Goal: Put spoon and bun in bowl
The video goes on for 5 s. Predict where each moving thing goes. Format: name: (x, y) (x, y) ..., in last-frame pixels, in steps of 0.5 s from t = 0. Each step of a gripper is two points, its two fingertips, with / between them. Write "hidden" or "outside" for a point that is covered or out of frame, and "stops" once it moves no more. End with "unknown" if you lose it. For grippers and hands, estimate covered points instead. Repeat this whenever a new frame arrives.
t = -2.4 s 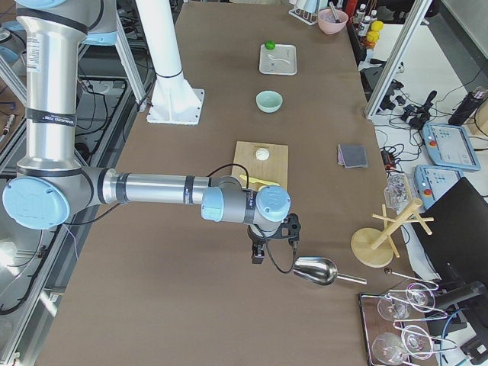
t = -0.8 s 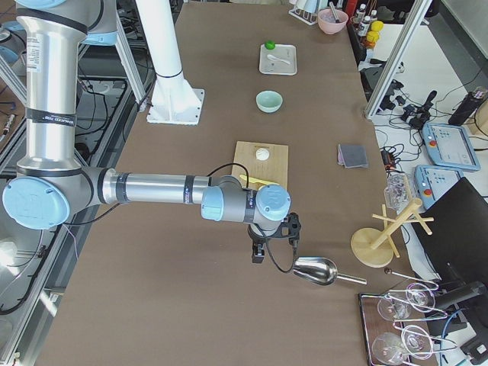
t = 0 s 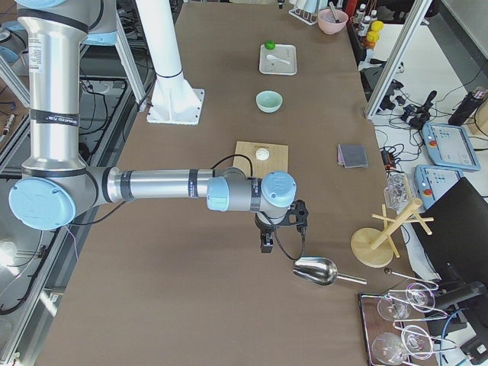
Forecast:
white spoon: (278, 59) (278, 59) (278, 59) (278, 59) (278, 59) (278, 59) (278, 59) (278, 59) (278, 57) (279, 53) (284, 44)
robot's left gripper: (282, 3)/(280, 9) (288, 13)/(284, 18) (291, 25)/(287, 30) (288, 42)/(283, 48) (285, 52)/(280, 59) (286, 55)/(281, 62) (285, 57)/(281, 63) (284, 58)/(281, 63) (283, 61)/(282, 63) (283, 56)/(282, 57) (290, 47)/(289, 48)
robot's right gripper: (263, 220)/(264, 246) (271, 212)/(274, 238) (278, 203)/(282, 229) (283, 194)/(289, 218) (286, 180)/(292, 203) (286, 166)/(291, 188) (288, 157)/(292, 178) (289, 152)/(292, 173) (289, 149)/(293, 170) (287, 146)/(290, 166) (281, 140)/(283, 158)

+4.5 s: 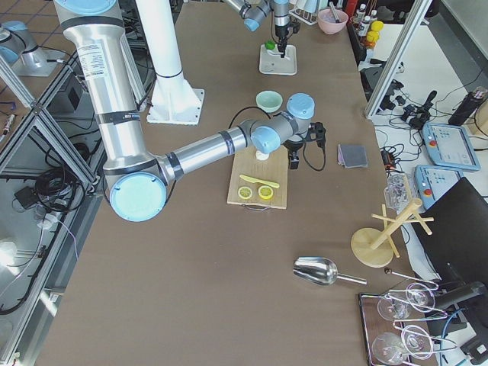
white spoon: (278, 54) (284, 45) (289, 43) (289, 52) (287, 64) (286, 77) hidden hidden hidden hidden hidden
white bun: (262, 154) (262, 154) (262, 154) (264, 153) (265, 151) (267, 149) (270, 145) (273, 139) (276, 132) (277, 123) (278, 109)
robot's left gripper: (282, 58)/(282, 59) (289, 47)/(289, 48) (295, 45)/(294, 46) (296, 52)/(295, 53) (294, 66)/(293, 67) (292, 78)/(292, 79) (289, 90)/(289, 91) (278, 99)/(278, 100) (277, 98)/(277, 99) (280, 94)/(280, 98) (295, 77)/(295, 83)
robot's right gripper: (288, 147)/(291, 167) (282, 141)/(284, 159) (271, 136)/(272, 153) (263, 141)/(265, 156) (261, 143)/(263, 157) (265, 146)/(266, 150) (272, 138)/(272, 140) (275, 132)/(275, 134) (275, 131)/(275, 132) (277, 124)/(277, 126) (278, 103)/(278, 105)

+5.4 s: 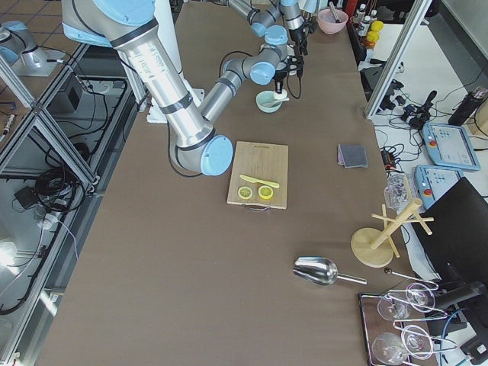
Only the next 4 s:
white bun: (280, 95) (279, 91) (271, 96) (264, 101) hidden hidden (263, 101) stops
robot's left gripper: (305, 57)/(301, 64) (309, 40)/(305, 48) (310, 37)/(306, 45) (310, 36)/(306, 45) (309, 28)/(304, 37) (307, 8)/(302, 17) outside/(292, 7) outside outside
robot's right gripper: (279, 92)/(279, 93) (279, 88)/(279, 89) (273, 92)/(273, 93) (273, 86)/(272, 97) (280, 110)/(286, 124) (294, 151)/(303, 168) (297, 192)/(305, 214) (286, 213)/(287, 239) (280, 220)/(279, 246)

